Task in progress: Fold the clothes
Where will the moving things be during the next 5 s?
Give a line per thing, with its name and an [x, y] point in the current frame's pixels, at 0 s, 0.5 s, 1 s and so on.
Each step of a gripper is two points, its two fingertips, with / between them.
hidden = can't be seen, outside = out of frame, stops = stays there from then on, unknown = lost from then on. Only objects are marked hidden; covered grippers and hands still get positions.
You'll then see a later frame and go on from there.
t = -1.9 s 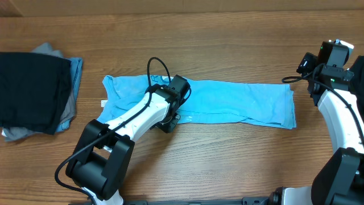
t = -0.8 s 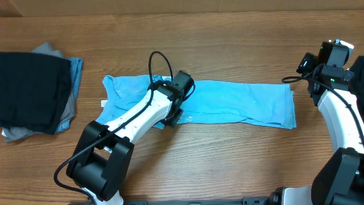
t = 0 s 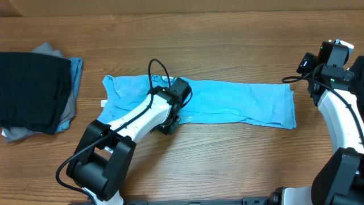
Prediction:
robot's left gripper: [156, 123]/[163, 127] [158, 122]/[165, 126] [158, 127]/[159, 127] [156, 119]/[157, 119] [152, 112]/[154, 113] [151, 112]/[152, 113] [155, 102]/[155, 102] [158, 106]/[159, 106] [155, 101]/[172, 107] [150, 90]/[152, 90] [144, 107]/[144, 107]

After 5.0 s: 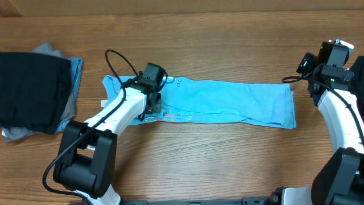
robot's left gripper: [144, 107]/[144, 107] [152, 96]/[154, 96] [164, 109]/[164, 109] [164, 113]/[164, 113] [167, 98]/[167, 98] [148, 81]/[175, 82] stops
robot's right gripper: [310, 64]/[339, 77] [310, 64]/[339, 77] [310, 64]/[339, 77] [310, 64]/[339, 77] [310, 64]/[339, 77] [310, 64]/[339, 77] [301, 65]/[328, 76] [299, 93]/[319, 105] [283, 106]/[302, 115] [276, 102]/[293, 109] [279, 106]/[281, 107]

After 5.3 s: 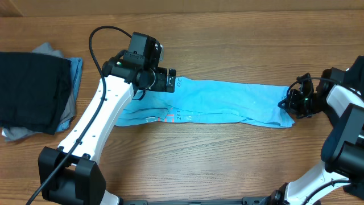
light blue t-shirt: [195, 102] [200, 100] [215, 98] [218, 97] [211, 97] [202, 97] [193, 98] [190, 99] stops
robot's right gripper: [280, 106]/[281, 106] [289, 94]/[289, 94] [309, 88]/[309, 89] [310, 85]/[310, 85] [290, 78]/[290, 78] [259, 72]/[259, 72] [228, 79]/[228, 79] [212, 89]/[212, 88] [200, 91]/[213, 88] [213, 89]/[225, 88] [247, 89]/[254, 90]

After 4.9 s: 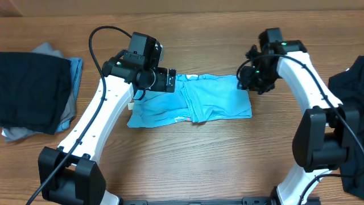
robot's left gripper: [146, 81]/[173, 82] [148, 72]/[175, 73] [183, 83]/[203, 86] [183, 96]/[202, 96] [190, 98]/[191, 98] [192, 83]/[195, 83] [180, 90]/[192, 90] [191, 77]/[191, 77] [193, 92]/[193, 92] [197, 83]/[197, 83] [192, 112]/[192, 112]
robot's right gripper: [241, 89]/[252, 90] [266, 85]/[275, 87] [264, 82]/[288, 88] stops

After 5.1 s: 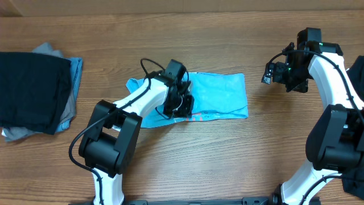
robot's left gripper: [190, 116]/[190, 116] [195, 111]/[195, 111] [193, 110]/[193, 110] [195, 99]/[195, 99] [190, 85]/[190, 85] [188, 85]/[188, 85] [152, 81]/[153, 80] [127, 94]/[135, 92] [128, 105]/[152, 100] [129, 108]/[152, 104] [133, 104]/[153, 101]
robot's right gripper: [264, 82]/[288, 88] [264, 82]/[288, 88] [264, 82]/[288, 88] [264, 82]/[288, 88] [264, 82]/[288, 88] [264, 82]/[288, 88] [263, 78]/[288, 85] [253, 79]/[274, 86] stops

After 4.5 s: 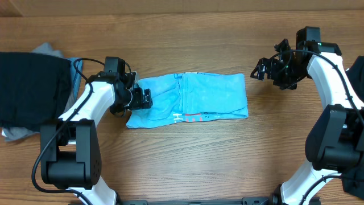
robot's left gripper: [129, 107]/[152, 103] [132, 104]/[152, 102] [137, 102]/[153, 100] [145, 100]/[158, 99] [148, 101]/[154, 100] [148, 101]/[153, 101] [139, 103]/[154, 102] [138, 104]/[154, 102] [135, 105]/[151, 104] [133, 104]/[152, 103] [127, 75]/[153, 73]
robot's right gripper: [253, 77]/[274, 83] [252, 77]/[273, 83] [252, 77]/[274, 83] [252, 77]/[274, 83] [252, 77]/[274, 83] [253, 78]/[275, 85] [252, 98]/[260, 100] [240, 94]/[254, 97] [237, 96]/[248, 96] [238, 97]/[241, 97] [245, 97]/[245, 97]

